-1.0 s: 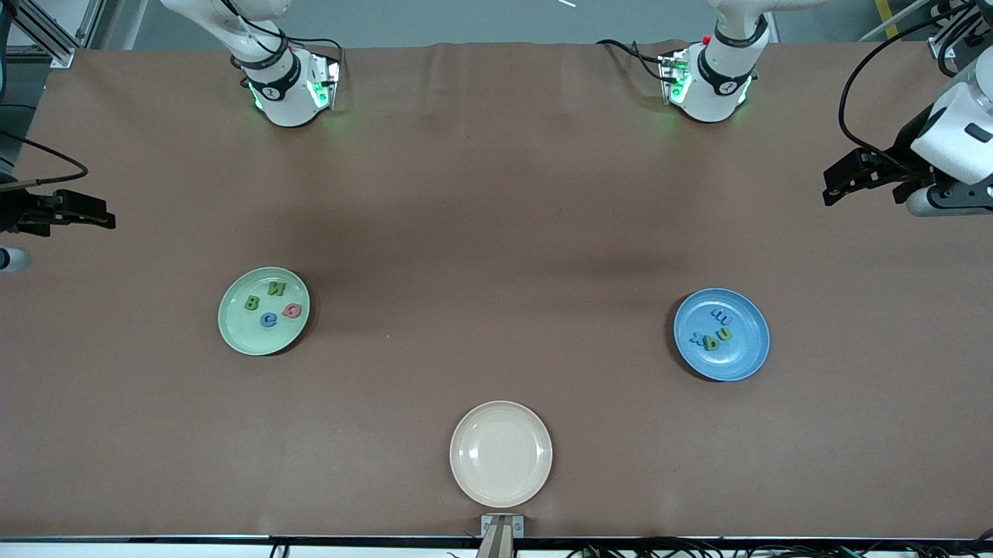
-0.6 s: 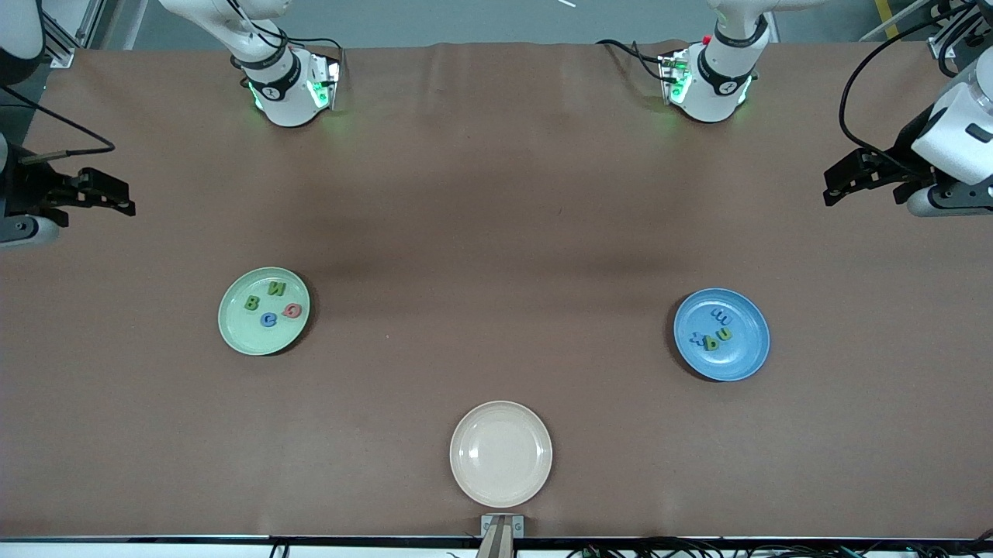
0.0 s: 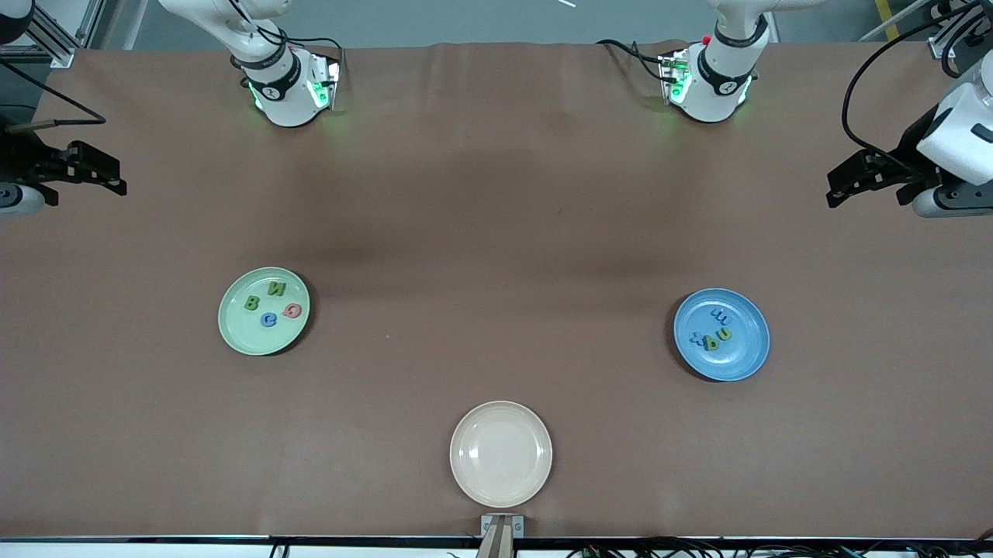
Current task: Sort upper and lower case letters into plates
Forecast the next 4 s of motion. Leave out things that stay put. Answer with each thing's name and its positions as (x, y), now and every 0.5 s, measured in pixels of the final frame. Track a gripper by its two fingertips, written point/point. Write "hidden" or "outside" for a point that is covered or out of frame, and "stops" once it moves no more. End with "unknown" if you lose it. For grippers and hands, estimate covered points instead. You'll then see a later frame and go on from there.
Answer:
robot's right gripper: (61, 199)/(123, 189) (50, 182)/(114, 173) (54, 186)/(118, 176) (58, 186)/(120, 180) (59, 188)/(122, 183) (60, 192)/(122, 186) stops

